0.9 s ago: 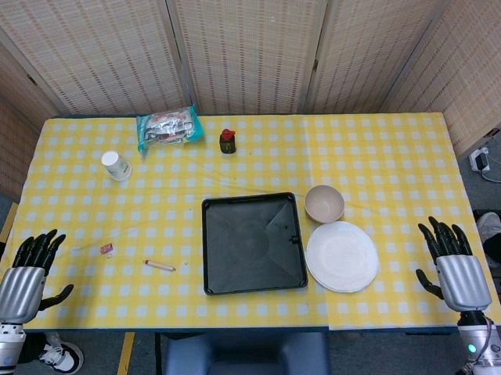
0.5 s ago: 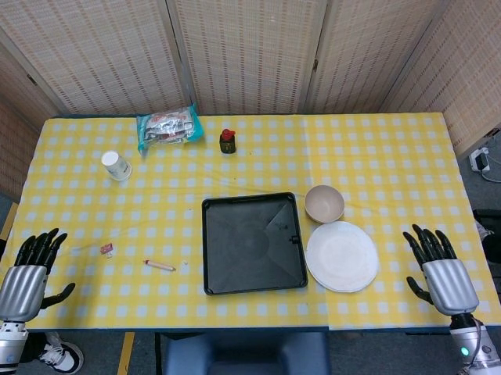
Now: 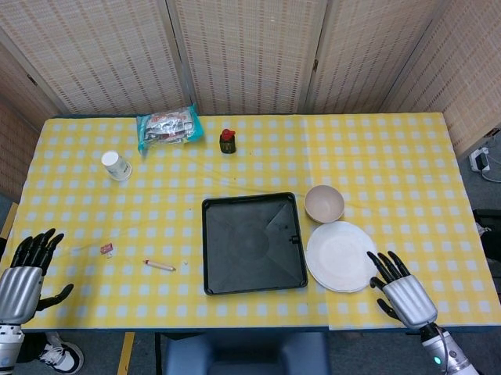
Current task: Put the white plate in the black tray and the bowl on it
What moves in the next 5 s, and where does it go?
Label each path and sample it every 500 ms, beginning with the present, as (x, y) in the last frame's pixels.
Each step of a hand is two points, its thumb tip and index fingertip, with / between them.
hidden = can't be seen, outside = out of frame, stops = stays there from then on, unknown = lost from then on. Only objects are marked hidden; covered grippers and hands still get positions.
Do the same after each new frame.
white plate: (342, 256) (342, 256) (342, 256) (341, 256) (340, 252) (328, 236) (278, 230) (251, 232) (247, 232) (252, 237) (254, 240)
left robot hand: (73, 285)/(63, 234) (71, 286)/(61, 235) (67, 285)/(56, 234) (65, 284)/(52, 233) (65, 284)/(52, 233) (65, 284)/(52, 233) (61, 282)/(47, 232) (57, 283)/(40, 231) (54, 282)/(36, 229) (54, 282)/(38, 230) (58, 284)/(43, 231)
right robot hand: (378, 300)/(372, 285) (371, 292)/(365, 278) (369, 289)/(363, 276) (363, 286)/(359, 276) (360, 281)/(357, 272) (350, 271)/(349, 262) (306, 262)/(301, 252) (276, 258)/(271, 250) (269, 253)/(250, 227) (277, 257)/(255, 230) (299, 250)/(281, 219)

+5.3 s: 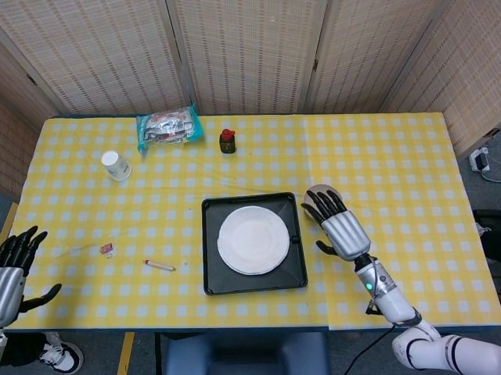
beige bowl: (323, 203) (323, 203) (320, 201) (308, 211) (282, 228) (260, 228) (251, 229) (251, 234) stops
left robot hand: (60, 284)/(47, 232) (64, 282)/(53, 233) (63, 280)/(53, 232) (63, 279)/(53, 232) (63, 280)/(52, 232) (59, 281)/(47, 233) (58, 281)/(46, 233) (60, 282)/(49, 233) (61, 283)/(51, 234) (66, 288)/(58, 239) (70, 291)/(63, 242)
right robot hand: (317, 242)/(302, 205) (328, 229)/(320, 207) (324, 220)/(321, 212) (315, 219)/(312, 217) (294, 225)/(290, 223) (272, 227)/(268, 226) (264, 227)/(260, 228) (271, 234)/(260, 222) (283, 240)/(267, 215) (363, 263)/(358, 225) (422, 279)/(426, 233)

